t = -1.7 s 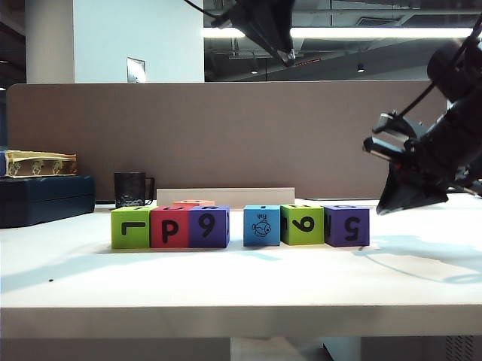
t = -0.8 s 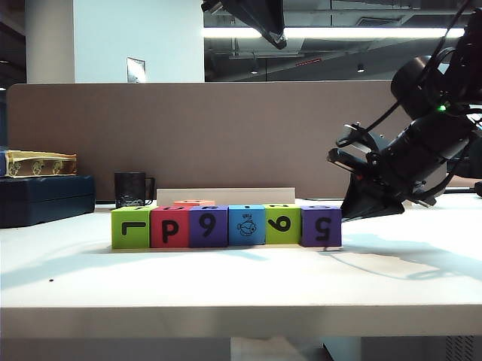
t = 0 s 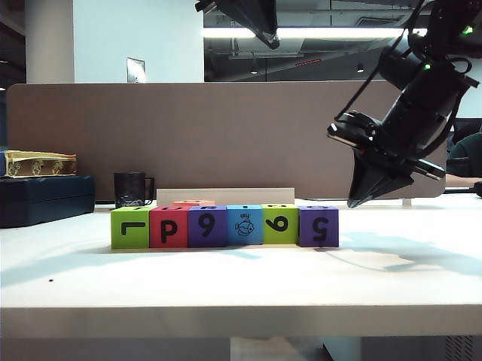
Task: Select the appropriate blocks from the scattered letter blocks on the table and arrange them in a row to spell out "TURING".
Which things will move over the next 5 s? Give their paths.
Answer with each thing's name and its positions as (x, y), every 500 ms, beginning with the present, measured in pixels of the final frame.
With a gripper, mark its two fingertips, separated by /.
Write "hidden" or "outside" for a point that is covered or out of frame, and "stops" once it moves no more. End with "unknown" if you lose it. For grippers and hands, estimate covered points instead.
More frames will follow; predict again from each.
robot's left gripper: (276, 47)/(277, 47) (250, 57)/(251, 56) (250, 57)/(250, 57) (250, 57)/(250, 57) (250, 57)/(250, 57) (246, 58)/(247, 57) (221, 63)/(222, 63) (194, 70)/(195, 69) (184, 75)/(185, 75) (136, 72)/(137, 72) (111, 52)/(112, 52)
robot's right gripper: (351, 207)/(351, 207) (336, 216)/(336, 216) (324, 229)/(324, 229) (319, 225)/(319, 225) (317, 224)/(317, 224) (308, 217)/(308, 217) (309, 145)/(309, 145) (323, 82)/(323, 82) (351, 53)/(351, 53) (356, 54)/(356, 54) (365, 61)/(365, 61)

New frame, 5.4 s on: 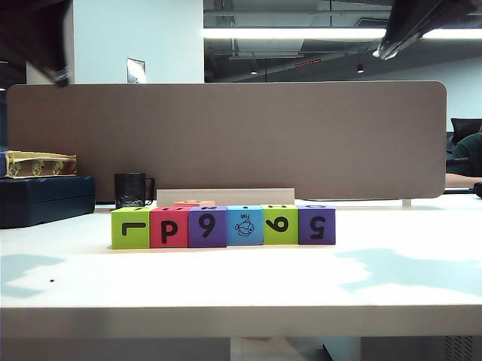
robot's left gripper: (62, 85)/(63, 85) (26, 77)/(28, 77) (17, 79)/(19, 79) (2, 99)/(3, 99) outside outside outside outside stops
robot's right gripper: (384, 54)/(384, 54) (427, 22)/(427, 22) (469, 9)/(469, 9) outside outside outside outside outside outside outside outside

